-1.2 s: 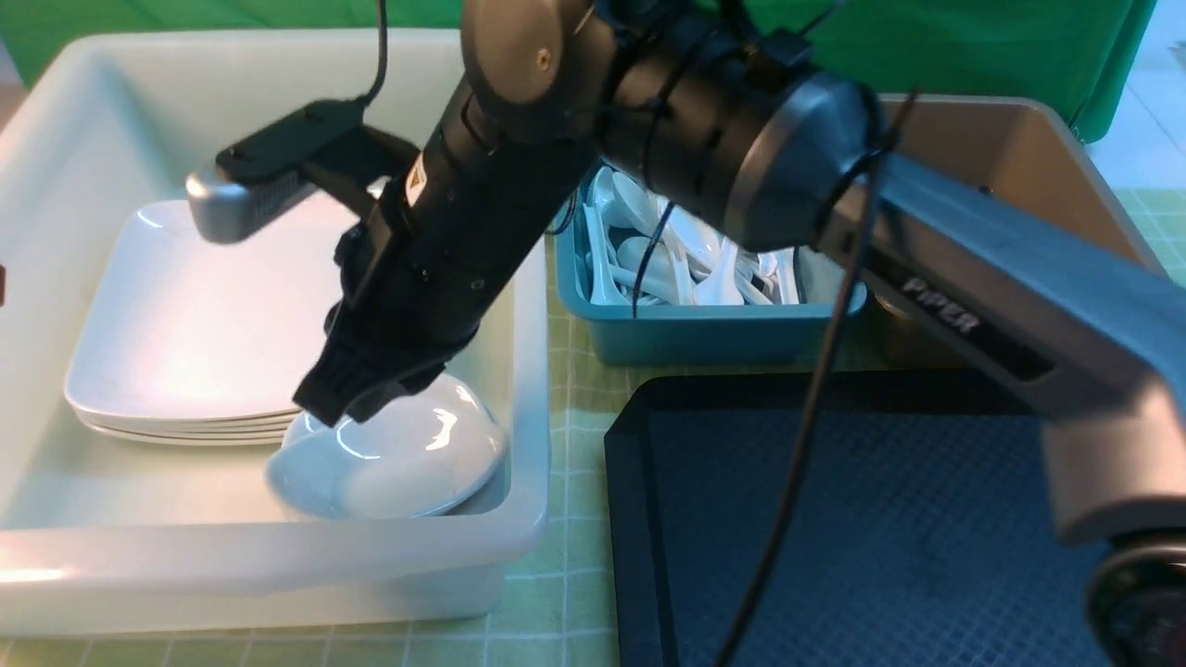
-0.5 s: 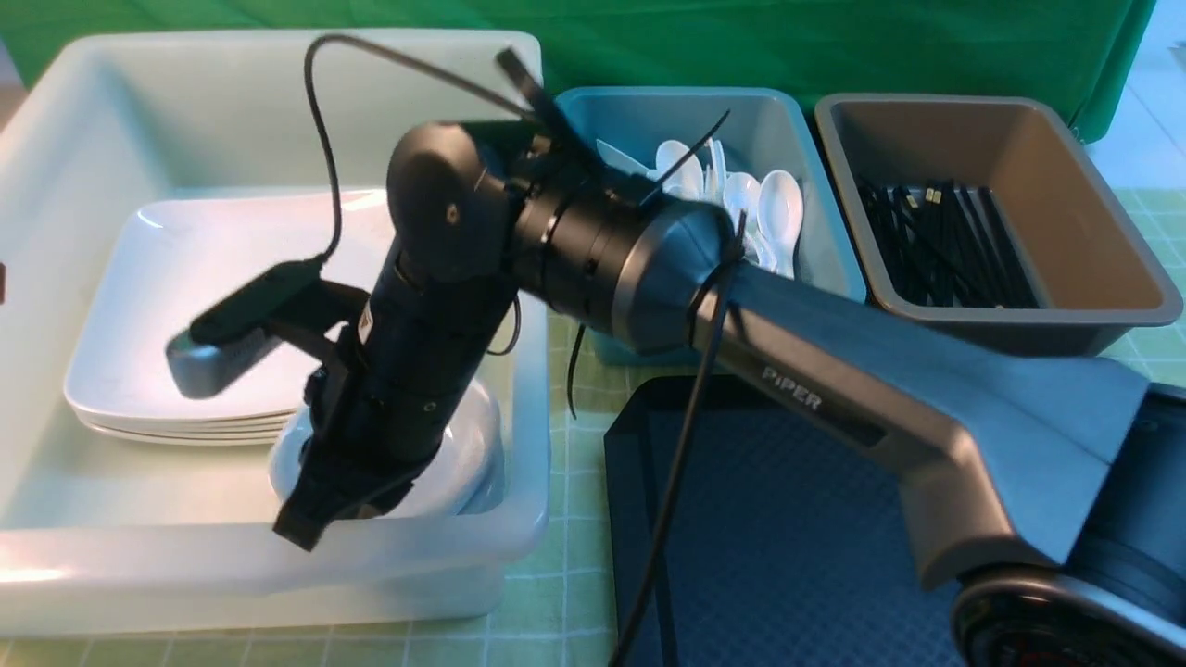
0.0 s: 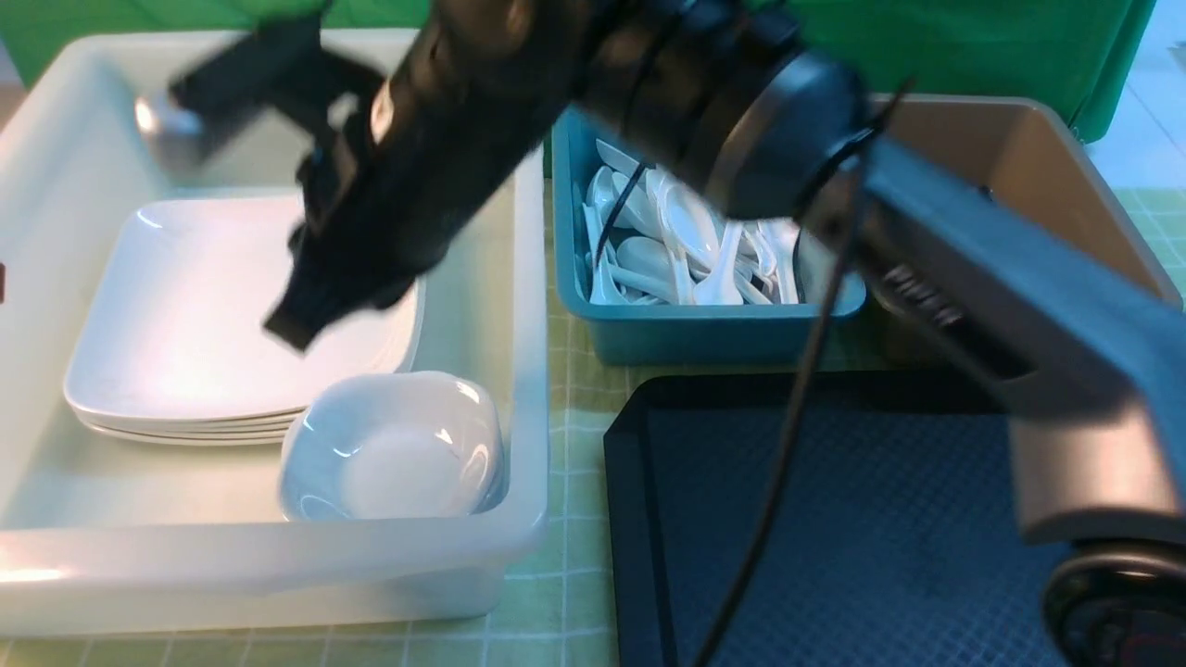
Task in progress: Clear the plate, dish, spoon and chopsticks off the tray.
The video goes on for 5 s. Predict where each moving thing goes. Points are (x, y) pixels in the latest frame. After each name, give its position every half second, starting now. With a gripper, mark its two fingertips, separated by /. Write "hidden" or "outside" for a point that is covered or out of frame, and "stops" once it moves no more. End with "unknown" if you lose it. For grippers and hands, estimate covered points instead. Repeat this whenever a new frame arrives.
robot's left gripper: outside outside outside outside outside outside outside/(0, 256) outside/(2, 262) (32, 254)/(35, 253) (248, 329)/(250, 330) (186, 468)/(187, 469)
robot's right gripper: (314, 317)/(315, 316) outside outside outside outside outside outside outside outside stops

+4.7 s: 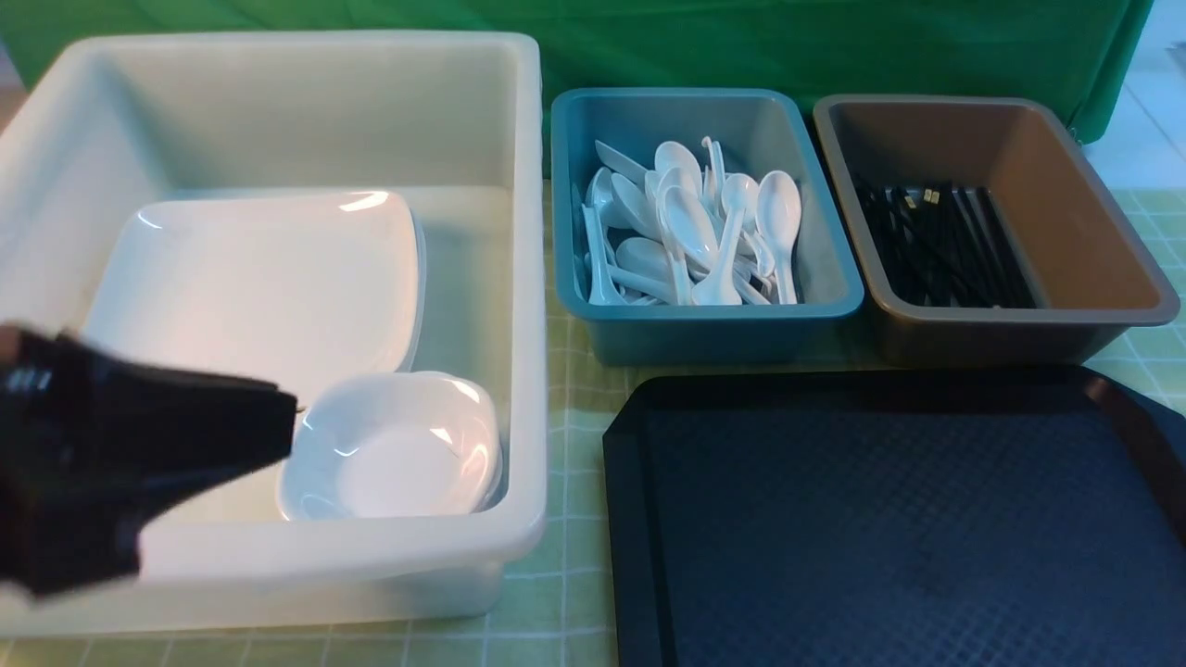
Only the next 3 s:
robot's left gripper: (260, 394)/(262, 394) (207, 542)/(209, 542) (122, 500)/(124, 501) outside (10, 589)/(13, 589) stops

